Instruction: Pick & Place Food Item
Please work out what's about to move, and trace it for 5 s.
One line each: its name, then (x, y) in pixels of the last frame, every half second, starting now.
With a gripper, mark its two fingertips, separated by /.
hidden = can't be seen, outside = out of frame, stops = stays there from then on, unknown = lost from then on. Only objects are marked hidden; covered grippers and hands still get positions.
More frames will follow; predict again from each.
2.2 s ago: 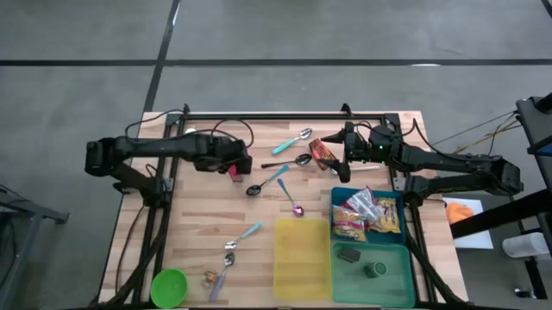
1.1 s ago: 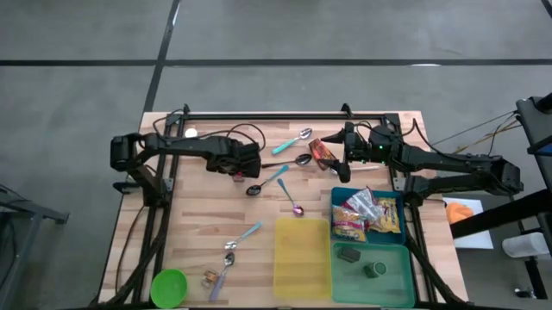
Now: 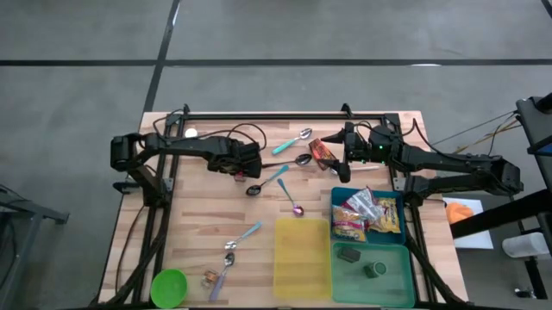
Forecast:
pink box: (238, 171) (246, 165) (261, 164) (285, 171) (302, 179) (304, 183) stops
robot's left gripper: (234, 170)/(245, 172) (239, 166)/(250, 167) (258, 161)/(269, 163) (287, 168)/(297, 172) (298, 178)/(307, 183) (297, 180)/(308, 186) (296, 176)/(310, 184) (288, 159)/(302, 170) (270, 152)/(284, 164) (250, 158)/(258, 174) (238, 159)/(244, 176)

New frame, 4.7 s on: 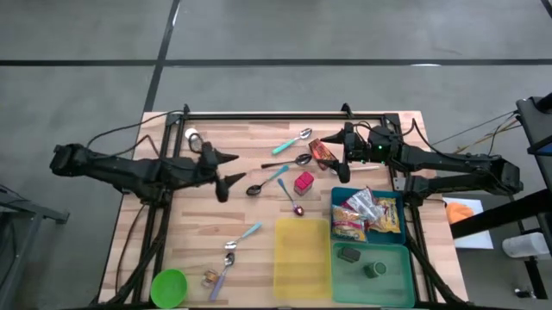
robot's right gripper: (317, 160)/(320, 141) (317, 160)/(320, 141) (317, 160)/(320, 141) (317, 160)/(320, 141) (317, 159)/(320, 141) (320, 173)/(317, 153) (311, 184)/(306, 164) (306, 189)/(297, 172) (306, 192)/(298, 175) (306, 193)/(298, 177) (305, 189)/(300, 179)

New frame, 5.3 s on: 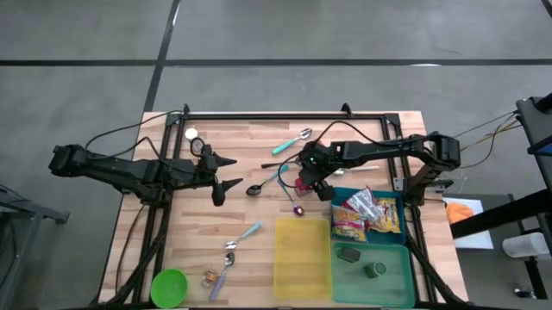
pink box: (304, 183) (304, 183) (306, 184) (320, 194) (344, 212) (365, 233) (378, 246) (377, 248) (373, 250) (372, 252) (371, 254)
green spice jar: (374, 270) (374, 270) (374, 270) (374, 270) (374, 270) (374, 271) (376, 277) (379, 285) (379, 285) (379, 285) hidden
robot's right gripper: (305, 189)/(300, 179) (305, 189)/(300, 179) (306, 190)/(301, 179) (320, 202)/(318, 188) (347, 221)/(348, 207) (373, 250)/(379, 237) (378, 255)/(386, 243) (375, 255)/(383, 244) (370, 259)/(377, 249) (369, 258)/(377, 248) (366, 261)/(376, 248)

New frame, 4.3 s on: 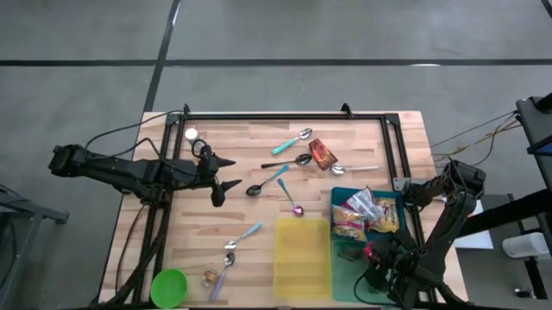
robot's right gripper: (369, 257)/(377, 247) (367, 258)/(376, 248) (365, 262)/(378, 247) (368, 262)/(381, 245) (359, 229)/(371, 210) (342, 201)/(350, 181) (329, 179)/(333, 158) (329, 159)/(334, 139) stops

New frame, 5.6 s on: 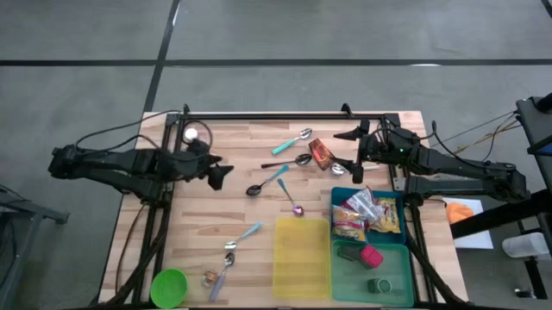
robot's left gripper: (223, 158)/(233, 167) (202, 152)/(218, 155) (186, 146)/(204, 145) (183, 138)/(201, 139) (182, 134)/(200, 134) (183, 140)/(200, 137) (187, 143)/(202, 140) (190, 142)/(200, 140) (191, 142)/(201, 140) (192, 143)/(201, 140) (197, 142)/(207, 140)

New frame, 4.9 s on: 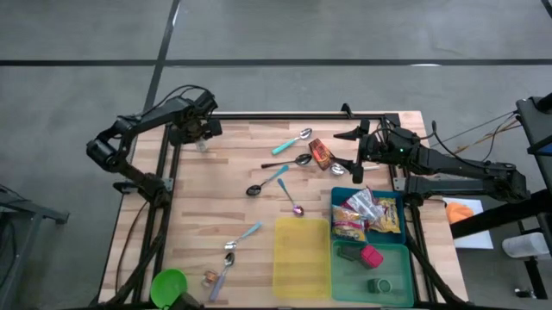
white-capped spice jar: (198, 140) (212, 146) hidden hidden hidden hidden hidden hidden hidden hidden (302, 183)
robot's left gripper: (195, 143)/(205, 141) (208, 148)/(219, 146) (232, 158)/(242, 158) (263, 160)/(273, 164) (288, 171)/(296, 177) (295, 179)/(302, 187) (295, 182)/(303, 190) (295, 183)/(303, 191) (293, 181)/(304, 193) (294, 177)/(306, 190) (290, 170)/(302, 187)

